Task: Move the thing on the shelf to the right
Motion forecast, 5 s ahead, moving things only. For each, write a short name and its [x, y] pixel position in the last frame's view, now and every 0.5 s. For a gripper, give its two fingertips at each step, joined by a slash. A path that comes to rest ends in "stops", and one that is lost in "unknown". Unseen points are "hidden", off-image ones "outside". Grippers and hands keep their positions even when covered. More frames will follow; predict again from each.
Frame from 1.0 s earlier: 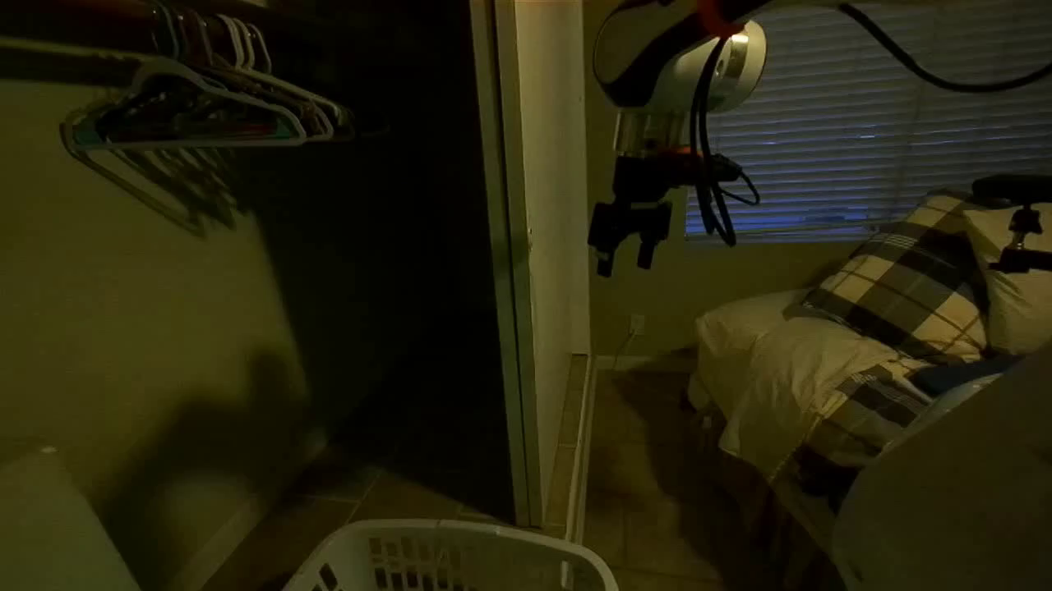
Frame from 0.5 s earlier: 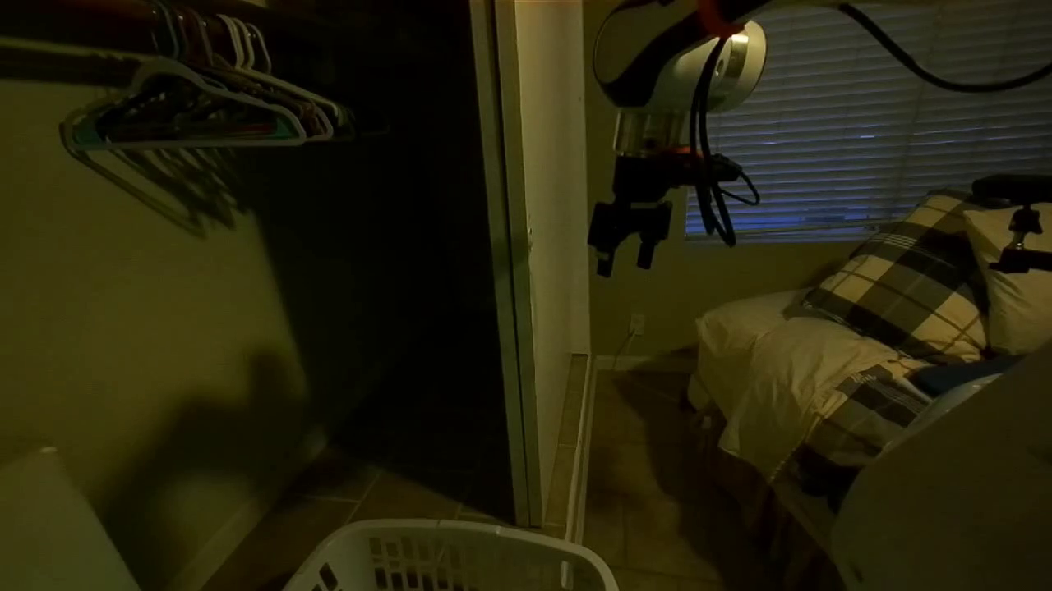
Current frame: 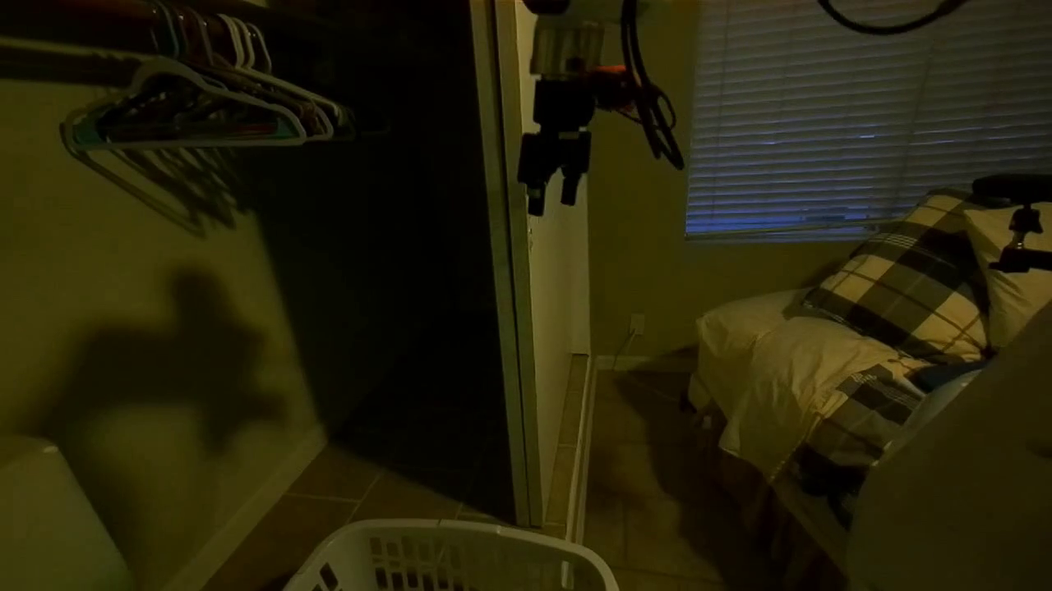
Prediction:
gripper: [569, 205]/[538, 216] [560, 201]/[532, 212] [516, 222]/[490, 231] [426, 290]/[409, 314] [421, 294]/[407, 320] [223, 326]/[199, 382] [81, 334]/[44, 400] [46, 348]/outside outside outside outside

